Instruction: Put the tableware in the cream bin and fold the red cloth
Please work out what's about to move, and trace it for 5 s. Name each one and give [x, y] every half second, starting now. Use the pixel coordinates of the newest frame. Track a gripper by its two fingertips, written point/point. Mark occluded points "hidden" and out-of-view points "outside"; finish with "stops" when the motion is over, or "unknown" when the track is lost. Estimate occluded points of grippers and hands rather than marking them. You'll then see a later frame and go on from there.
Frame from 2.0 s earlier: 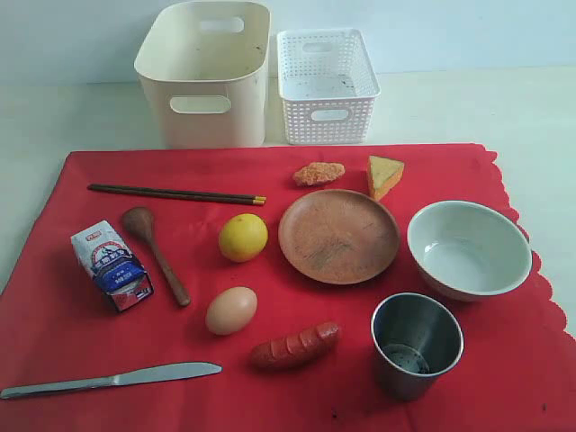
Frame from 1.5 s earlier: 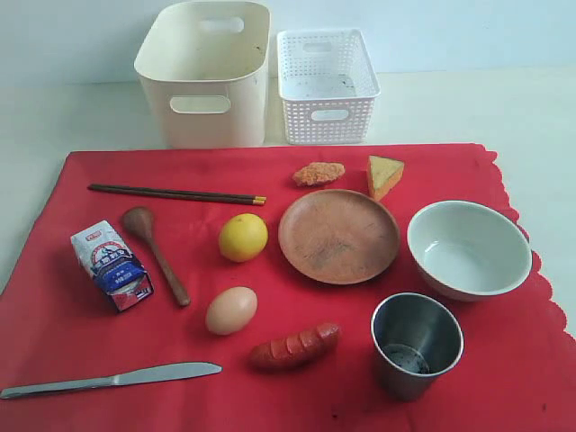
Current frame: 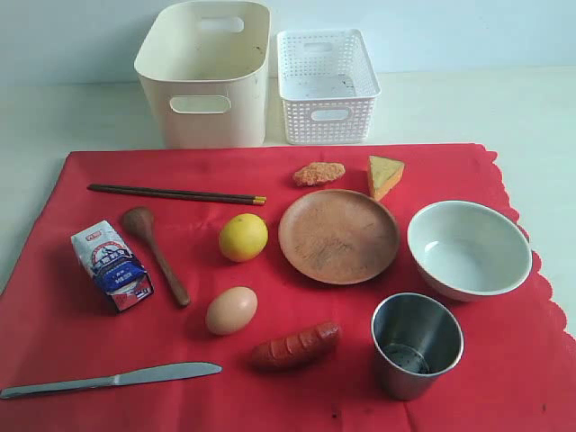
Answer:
robot's right gripper: outside outside [373, 100]/[385, 96] [323, 151]/[366, 127] [299, 174]/[336, 142] [294, 182]/[331, 153] [293, 186]/[328, 157] [307, 175]/[325, 158] [316, 167]/[316, 167] [297, 163]/[334, 139] [296, 190]/[329, 166]

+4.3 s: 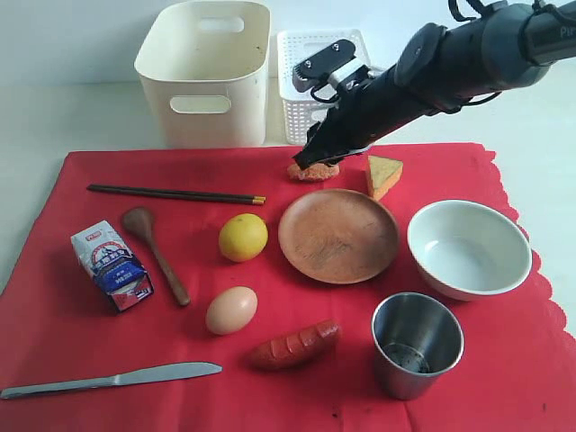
orange fried chicken nugget: [313, 170] [313, 170] [312, 168] [304, 123] [305, 67] [312, 62] [318, 84] [324, 106] [326, 115] stops
robot's right gripper: [305, 158]/[326, 144] [297, 185]/[331, 160] [300, 185]/[326, 165] [296, 149]/[318, 132] [307, 47]/[337, 36] [296, 77]/[324, 66] [288, 82]/[327, 67] [317, 46]/[342, 30] [382, 133]/[383, 132] [383, 140]/[384, 139] [355, 166]/[396, 151]

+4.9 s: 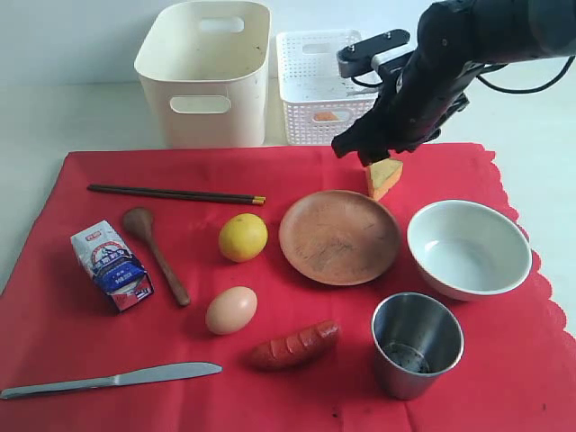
yellow cheese wedge: [384, 175] [385, 177] [385, 179] [386, 181] [385, 156] [384, 130] [373, 108] [348, 89] [332, 80] [348, 103] [349, 99]
robot's right gripper: [359, 160]/[393, 147] [354, 182]/[402, 162] [369, 180]/[413, 165] [366, 178]/[409, 164] [366, 180]/[400, 169] [367, 138]/[404, 127] [355, 89]/[394, 82] [330, 41]/[367, 36] [315, 69]/[348, 65] [310, 76]/[357, 70] outside

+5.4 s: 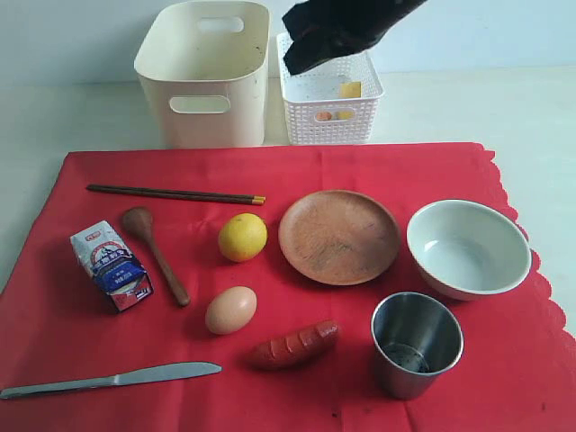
yellow lemon: [243, 238] [243, 238] [243, 238] [243, 238] [243, 237] [244, 235] [241, 228] [243, 193] [266, 107] hidden hidden
robot's right gripper: [290, 63]/[290, 63] [236, 179]/[237, 178] [223, 213]/[224, 211] [211, 243]/[252, 202] [219, 259]/[256, 217] [221, 256]/[253, 220] [215, 247]/[247, 213] [208, 219]/[242, 184] [255, 103]/[290, 64] [304, 11]/outside [303, 39]/[345, 35]

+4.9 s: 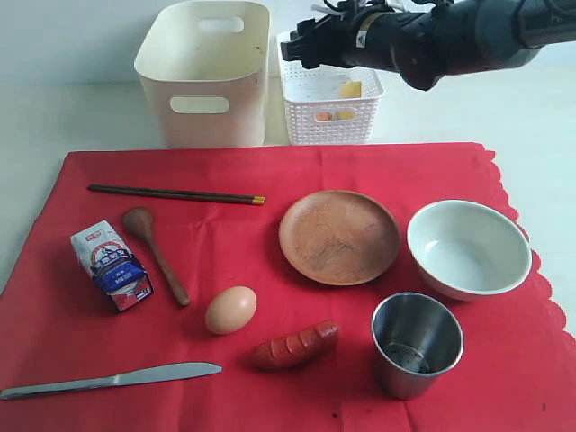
orange fried chicken nugget: [326, 115] [326, 115] [317, 110] [313, 108] [313, 108] [313, 108] hidden [313, 108] stops
robot's right gripper: [294, 39]/[336, 31] [308, 46]/[349, 42] [299, 35]/[354, 27] outside outside [357, 85]/[358, 85] [285, 167]/[286, 166] [206, 290]/[238, 255] [195, 368]/[242, 285] [217, 343]/[238, 290] [192, 311]/[216, 258]

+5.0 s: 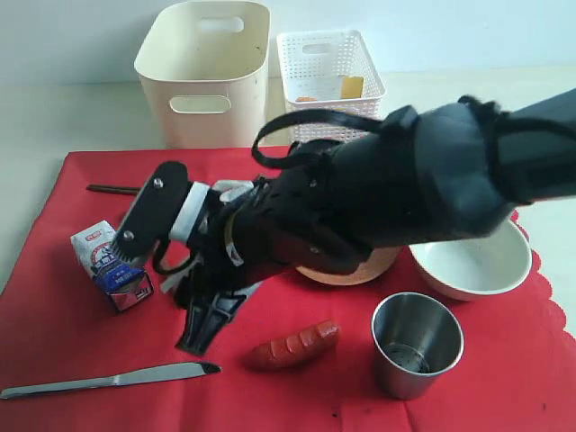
brown egg: hidden hidden [347, 30] [335, 52] [328, 66] hidden hidden hidden hidden hidden hidden
robot's right gripper: [192, 311]/[216, 258] [259, 115]/[295, 76] [328, 48]/[368, 21] [313, 85]/[345, 64] [309, 81]/[351, 58] [308, 81]/[352, 57] [308, 80]/[353, 57] [313, 74]/[359, 53] [356, 18]/[379, 11] [379, 43]/[379, 43] [306, 48]/[307, 48]

